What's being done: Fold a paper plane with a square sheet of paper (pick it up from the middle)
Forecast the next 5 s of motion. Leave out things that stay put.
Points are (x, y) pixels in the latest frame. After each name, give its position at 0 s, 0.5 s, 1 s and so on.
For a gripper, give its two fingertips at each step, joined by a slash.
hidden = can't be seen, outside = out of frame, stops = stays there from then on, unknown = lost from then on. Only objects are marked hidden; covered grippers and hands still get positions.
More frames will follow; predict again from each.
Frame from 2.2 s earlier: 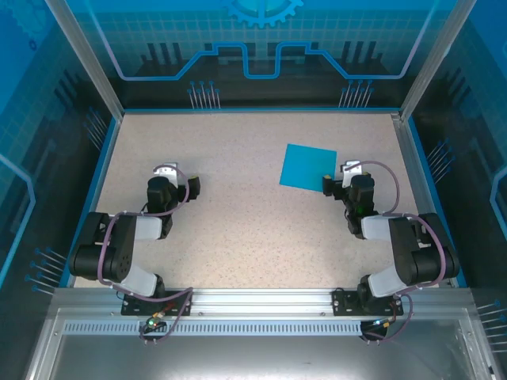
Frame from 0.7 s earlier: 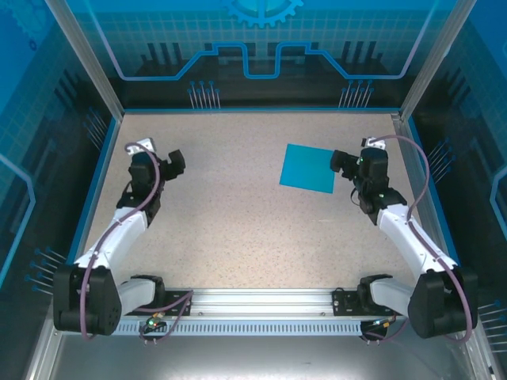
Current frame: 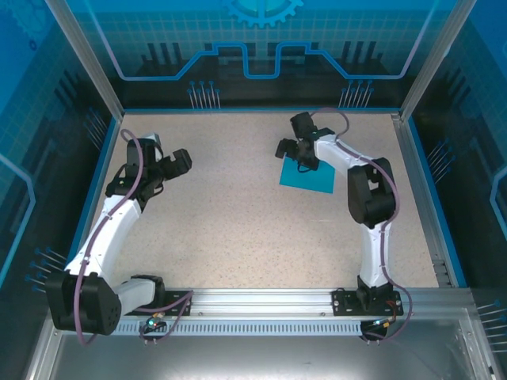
blue square paper sheet: (309, 168) (308, 184) (300, 213) (295, 225) (295, 225) (295, 225) (295, 225) (284, 220) (265, 210) (275, 216) (277, 218)
robot's left gripper: (157, 168)/(184, 157) (163, 172)/(188, 161) (167, 174)/(192, 164) (173, 177)/(197, 166) (175, 180)/(200, 169) (176, 181)/(201, 170) (176, 182)/(200, 171) (181, 183)/(204, 171) (217, 191)/(233, 181) (237, 199)/(251, 191) (237, 199)/(251, 191)
robot's right gripper: (282, 155)/(305, 164) (277, 174)/(301, 182) (262, 225)/(288, 232) (277, 213)/(305, 215) (278, 221)/(306, 220) (278, 223)/(304, 223) (279, 224)/(303, 224) (279, 221)/(287, 222) (265, 206)/(270, 208) (274, 212)/(286, 216) (278, 212)/(291, 215)

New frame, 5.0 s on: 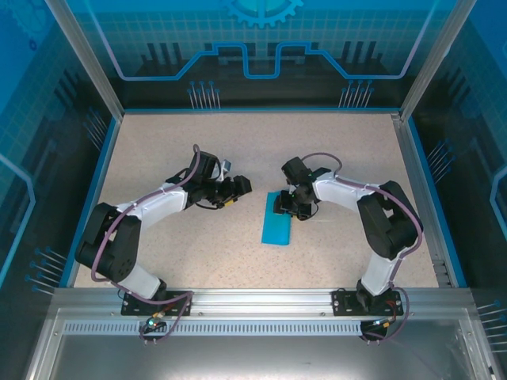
robot's left gripper: (237, 199)/(251, 191) (238, 201)/(252, 192) (245, 204)/(257, 197) (249, 209)/(257, 204) (250, 210)/(257, 205) (250, 210)/(256, 205) (253, 212)/(259, 208) (255, 214)/(260, 210) (259, 219)/(263, 217) (266, 221)/(268, 220) (266, 225)/(268, 224)

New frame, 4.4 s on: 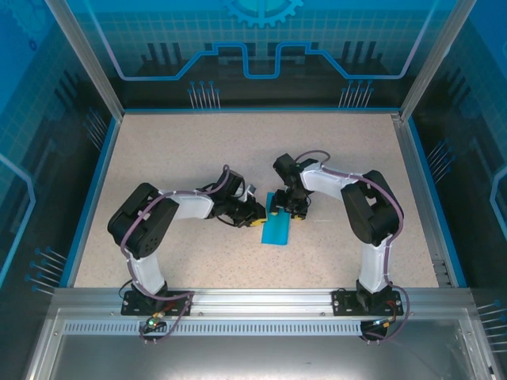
robot's right gripper: (276, 217)/(293, 221) (276, 217)/(293, 221) (276, 217)/(293, 221) (274, 213)/(292, 218) (276, 209)/(288, 212) (273, 215)/(277, 217) (278, 214)/(282, 215) (279, 215)/(283, 216) (289, 213)/(293, 214) (275, 205)/(279, 205) (282, 207)/(285, 208)

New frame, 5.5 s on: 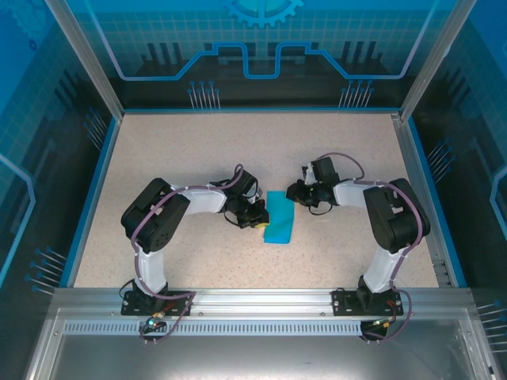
robot's right gripper: (286, 196)/(290, 198) (276, 192)/(280, 193) (280, 190)/(284, 191) (288, 180)/(292, 182) (283, 223)/(286, 225) (286, 234)/(289, 235) (288, 238)/(291, 240) (286, 235)/(290, 236) (290, 242)/(293, 243) (288, 233)/(291, 234) (278, 239)/(282, 240)

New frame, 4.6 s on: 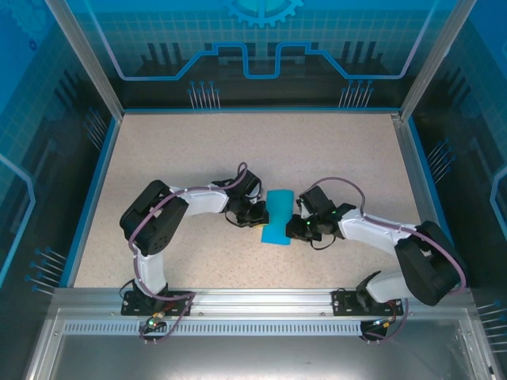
robot's left gripper: (265, 224)/(266, 224) (263, 216)/(267, 215) (242, 221)/(246, 219) (252, 219)/(254, 218) (260, 227)/(263, 226) (270, 230)/(271, 229) (268, 234)/(269, 234) stops
robot's right gripper: (287, 234)/(291, 234) (275, 239)/(279, 240) (258, 230)/(261, 231) (274, 215)/(277, 216) (272, 219)/(276, 220) (272, 218)/(275, 219) (275, 221)/(277, 222) (275, 224)/(278, 225) (276, 225)/(278, 226) (276, 224)/(278, 225) (279, 219)/(281, 220)

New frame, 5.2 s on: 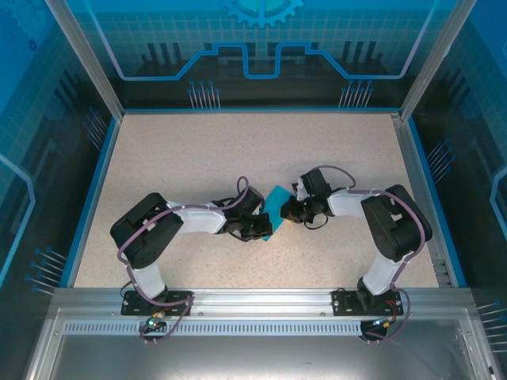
robot's left gripper: (269, 235)/(270, 234) (270, 234)/(270, 234) (270, 234)/(271, 234) (270, 234)/(271, 234) (270, 234)/(270, 234) (275, 223)/(277, 223) (278, 224)/(279, 224) (272, 230)/(273, 230) (270, 236)/(271, 236) (269, 240)/(269, 240) (263, 246)/(264, 246)
robot's right gripper: (281, 216)/(283, 216) (289, 205)/(290, 206) (295, 195)/(296, 196) (302, 189)/(304, 190) (283, 210)/(285, 211) stops

